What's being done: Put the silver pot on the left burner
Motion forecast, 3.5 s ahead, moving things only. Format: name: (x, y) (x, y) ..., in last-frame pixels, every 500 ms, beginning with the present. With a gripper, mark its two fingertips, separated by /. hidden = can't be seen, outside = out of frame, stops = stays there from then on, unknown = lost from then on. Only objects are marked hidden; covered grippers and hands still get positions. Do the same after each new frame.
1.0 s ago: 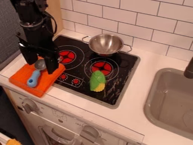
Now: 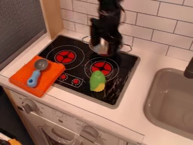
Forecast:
silver pot: (106, 45) (106, 46) (105, 46) (91, 42) (70, 35) (57, 44) (57, 46) (61, 47)
black robot gripper: (95, 45)/(112, 55) (106, 53)/(119, 62) (110, 56)/(118, 63) (99, 48)/(104, 51) (81, 34)/(84, 35) (67, 45)/(71, 44) (62, 45)/(70, 45) (56, 36)/(71, 41)

